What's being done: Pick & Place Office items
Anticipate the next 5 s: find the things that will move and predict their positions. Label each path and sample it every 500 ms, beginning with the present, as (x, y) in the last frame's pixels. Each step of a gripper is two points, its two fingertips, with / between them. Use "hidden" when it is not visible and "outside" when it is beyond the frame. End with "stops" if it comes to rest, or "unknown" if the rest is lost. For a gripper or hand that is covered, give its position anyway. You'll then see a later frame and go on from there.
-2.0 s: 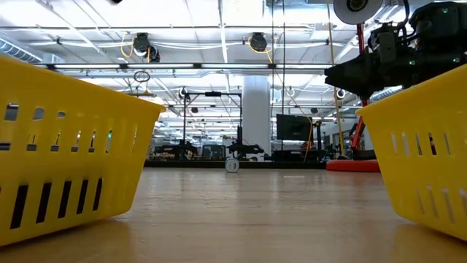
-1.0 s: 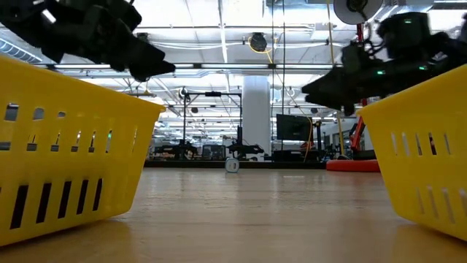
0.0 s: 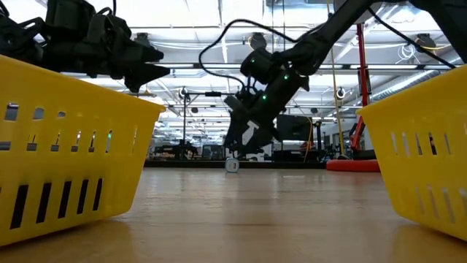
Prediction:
teal and white plug charger: (232, 165) (230, 166) (229, 165) (228, 165) (229, 165) (228, 152) (227, 122) (230, 93) (233, 64) (233, 57) (226, 51)
left gripper: (170, 71)/(163, 55) (170, 70)/(163, 54) (170, 69)/(163, 53) (170, 69)/(163, 53) (170, 69)/(163, 53) (170, 69)/(163, 51) (181, 70)/(175, 49) (206, 72)/(205, 48) (232, 75)/(235, 47) (239, 70)/(242, 45) (233, 61)/(238, 42)
right gripper: (240, 156)/(225, 148) (238, 160)/(222, 156) (232, 158)/(221, 155) (229, 158)/(220, 155) (227, 163)/(219, 161) (223, 156)/(217, 153) (221, 126)/(217, 123) (222, 96)/(222, 91) (223, 67)/(227, 60) (223, 57)/(229, 50) (230, 57)/(235, 53)

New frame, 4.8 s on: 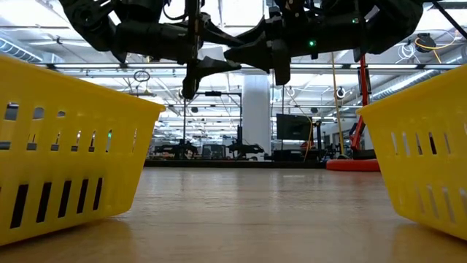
teal and white plug charger: (233, 56) (215, 44) (139, 43) (64, 42) (36, 72) (63, 120) (63, 124) stops
left gripper: (241, 66)/(243, 45) (221, 53)/(230, 39) (155, 56)/(143, 38) (89, 58)/(56, 37) (63, 84)/(18, 69) (87, 119)/(30, 111) (96, 109)/(30, 95) (109, 90)/(67, 75) (121, 70)/(104, 56) (125, 60)/(123, 46) (120, 63)/(115, 49)
right gripper: (223, 54)/(229, 48) (240, 61)/(244, 59) (261, 71)/(261, 67) (282, 82)/(278, 75) (295, 89)/(288, 81) (295, 91)/(289, 84) (296, 93)/(290, 85) (298, 92)/(293, 83) (299, 92)/(297, 82) (308, 85)/(309, 74) (327, 72)/(334, 59)

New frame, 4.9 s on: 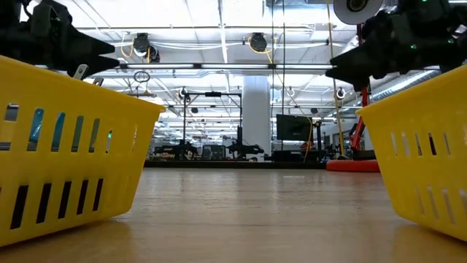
right gripper: (324, 73)/(330, 61) (338, 67)/(349, 50) (352, 62)/(364, 45) (356, 68)/(365, 53) stops

